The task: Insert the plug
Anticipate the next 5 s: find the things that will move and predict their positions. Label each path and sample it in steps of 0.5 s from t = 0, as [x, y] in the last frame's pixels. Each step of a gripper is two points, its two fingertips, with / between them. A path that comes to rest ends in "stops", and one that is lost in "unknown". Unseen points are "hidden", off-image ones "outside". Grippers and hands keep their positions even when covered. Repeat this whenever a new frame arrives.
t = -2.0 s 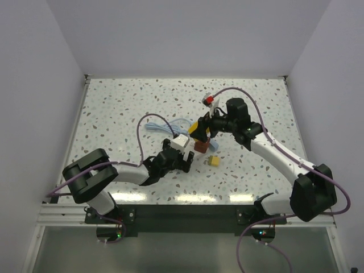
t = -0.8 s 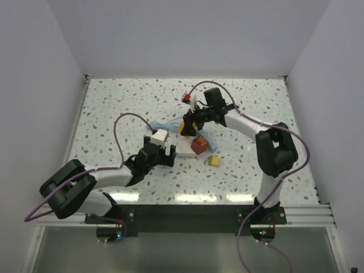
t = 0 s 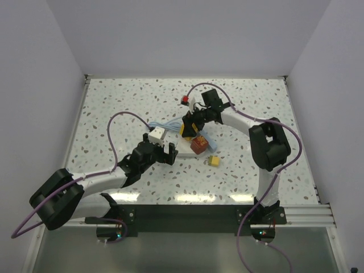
robot's left gripper: [160, 144]/[177, 151] [160, 146]/[176, 153] [160, 149]/[176, 156] [161, 149]/[177, 156] [161, 149]/[177, 156] [161, 149]/[177, 156] [161, 149]/[177, 156] [160, 149]/[177, 156] [158, 145]/[174, 152] [166, 147]/[181, 155] [173, 148]/[184, 155]
robot's right gripper: [183, 135]/[188, 126] [183, 133]/[189, 125] [183, 131]/[189, 124] [182, 133]/[188, 125] [182, 133]/[188, 126] [182, 133]/[189, 125] [179, 134]/[186, 127] [178, 136]/[185, 128] [178, 139]/[185, 132] stops

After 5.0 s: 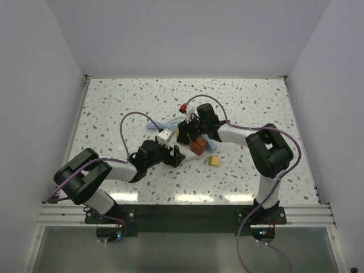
large yellow cube adapter: [184, 135] [185, 137] [186, 137] [187, 135] [187, 135] [187, 135] [188, 134] [186, 133] [184, 132] [183, 130] [179, 127]
dark red cube adapter: [199, 146] [200, 147] [200, 147] [200, 147] [200, 147] [200, 147] [201, 146] [200, 145] [199, 143] [197, 140] [194, 137]
white triangular socket base: [188, 150] [189, 151] [189, 151] [189, 150] [189, 150] [189, 150] [190, 150] [189, 149] [187, 147] [185, 145] [183, 143]
robot's left gripper: [173, 148]/[184, 155] [176, 150]/[184, 155] [176, 150]/[183, 155] [176, 150]/[183, 154] [176, 150]/[183, 155] [177, 150]/[183, 154] [177, 150]/[183, 154] [177, 150]/[183, 154] [176, 150]/[182, 153] [174, 148]/[180, 151] [171, 146]/[177, 148]
robot's right gripper: [177, 141]/[184, 134] [177, 141]/[187, 133] [178, 141]/[188, 132] [180, 139]/[191, 131] [180, 138]/[191, 130] [181, 135]/[192, 126] [183, 134]/[192, 126] [183, 133]/[191, 127] [180, 131]/[188, 125] [178, 130]/[186, 124] [174, 129]/[181, 122]

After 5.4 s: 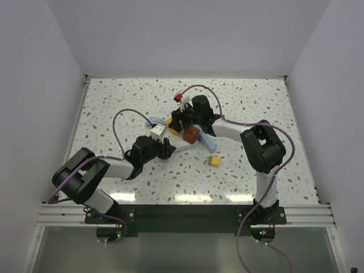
large yellow cube adapter: [175, 126] [175, 126] [173, 126] [170, 125] [168, 123] [166, 122] [166, 126] [167, 131] [167, 132] [166, 133] [159, 136]
dark red cube adapter: [191, 135] [191, 135] [188, 134] [185, 134] [183, 133] [181, 132] [182, 136] [182, 141] [182, 142] [181, 142] [175, 145]
white triangular socket base: [180, 141] [180, 141] [177, 141] [175, 140] [172, 138] [171, 138] [171, 141] [172, 146] [172, 147] [171, 147] [165, 150]
light blue corded power strip: [205, 139] [205, 139] [203, 139] [200, 138] [198, 137] [196, 136] [195, 136] [195, 136] [195, 136] [194, 136] [190, 134]
robot's left gripper: [170, 145]/[175, 148] [169, 145]/[174, 148] [167, 145]/[171, 147] [164, 145]/[168, 146] [162, 144]/[165, 145] [160, 143]/[165, 145] [160, 148]/[169, 152] [160, 151]/[168, 155] [160, 152]/[168, 156] [159, 153]/[166, 156] [154, 153]/[165, 158]
robot's right gripper: [170, 128]/[177, 121] [171, 130]/[178, 123] [168, 131]/[175, 124] [165, 131]/[172, 124] [163, 130]/[170, 123] [161, 129]/[168, 122] [164, 136]/[172, 129] [164, 137]/[172, 131] [163, 139]/[171, 133] [160, 141]/[168, 134] [154, 143]/[162, 136]

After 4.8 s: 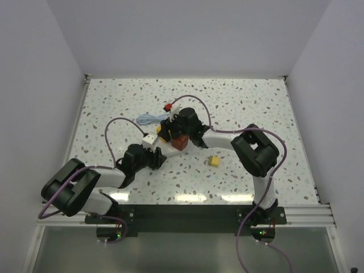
large yellow cube adapter: [164, 134] [150, 140] [141, 142] stops
dark red cube adapter: [180, 142] [166, 149] [155, 150] [152, 150] [154, 151] [155, 152] hidden hidden [151, 156] stops
white triangular socket base: [169, 147] [155, 154] [145, 155] [142, 155] [143, 155] [143, 156] [142, 157] stops
light blue corded power strip: [193, 135] [187, 131] [188, 129] [192, 132] [195, 136] [196, 136] [196, 136] [196, 135] [194, 133] [189, 131] [185, 132]
robot's left gripper: [159, 153]/[166, 157] [145, 152]/[162, 157] [142, 149]/[159, 153] [143, 148]/[160, 153] [147, 150]/[165, 156] [158, 140]/[176, 148] [182, 135]/[198, 143] [192, 132]/[208, 137] [192, 128]/[208, 133] [178, 131]/[195, 135] [179, 131]/[196, 135]
robot's right gripper: [160, 140]/[167, 134] [148, 147]/[155, 141] [135, 145]/[143, 139] [130, 144]/[138, 137] [140, 148]/[150, 140] [153, 136]/[164, 126] [201, 114]/[219, 110] [214, 113]/[232, 112] [214, 113]/[232, 111] [209, 125]/[226, 124] [204, 127]/[220, 125]

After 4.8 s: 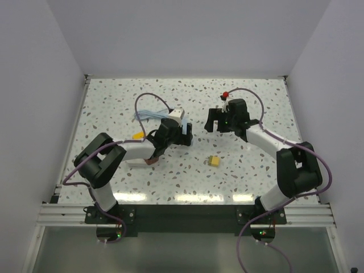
light blue corded power strip: [184, 131] [185, 132] [193, 124] [189, 127] [185, 130] stops
small yellow plug: [214, 161] [214, 161] [214, 161] [214, 161] [214, 161] [214, 161] [214, 161] [214, 162] [215, 163] [216, 165] [203, 156]
robot's left gripper: [175, 132]/[192, 136] [183, 135]/[195, 138] [189, 130]/[193, 133] [179, 137]/[184, 143] [180, 139]/[189, 150] [178, 134]/[192, 146] [200, 156]/[205, 173] [214, 155]/[215, 172] [214, 158]/[215, 174] [216, 161]/[216, 169] [197, 156]/[200, 165]
robot's right gripper: [205, 127]/[221, 126] [204, 126]/[220, 125] [214, 121]/[232, 120] [218, 121]/[236, 121] [224, 116]/[243, 118] [220, 125]/[237, 126] [219, 142]/[236, 141] [218, 149]/[235, 147] [219, 148]/[236, 146] [219, 147]/[236, 145] [210, 148]/[224, 145]

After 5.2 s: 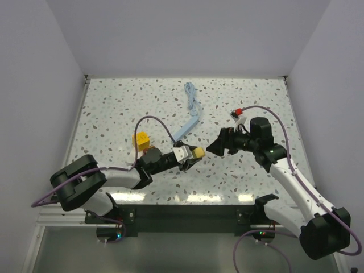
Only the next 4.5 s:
small yellow plug: [198, 153] [195, 150] [196, 151] [196, 152] [202, 146] [207, 141] [208, 142] [208, 141] [211, 140] [219, 137]
robot's left gripper: [198, 148]/[202, 158] [196, 145]/[200, 154] [197, 146]/[202, 156] [195, 143]/[202, 158] [179, 132]/[193, 147] [175, 121]/[190, 133] [172, 132]/[182, 140] [171, 133]/[175, 137] [178, 130]/[181, 134] [179, 137]/[182, 141]
robot's right gripper: [207, 148]/[218, 144] [200, 150]/[207, 147] [198, 150]/[201, 148] [198, 151]/[199, 150] [204, 139]/[206, 139] [210, 139]/[212, 138] [210, 139]/[212, 138] [209, 139]/[212, 138] [211, 138]/[213, 137] [222, 134]/[226, 133]

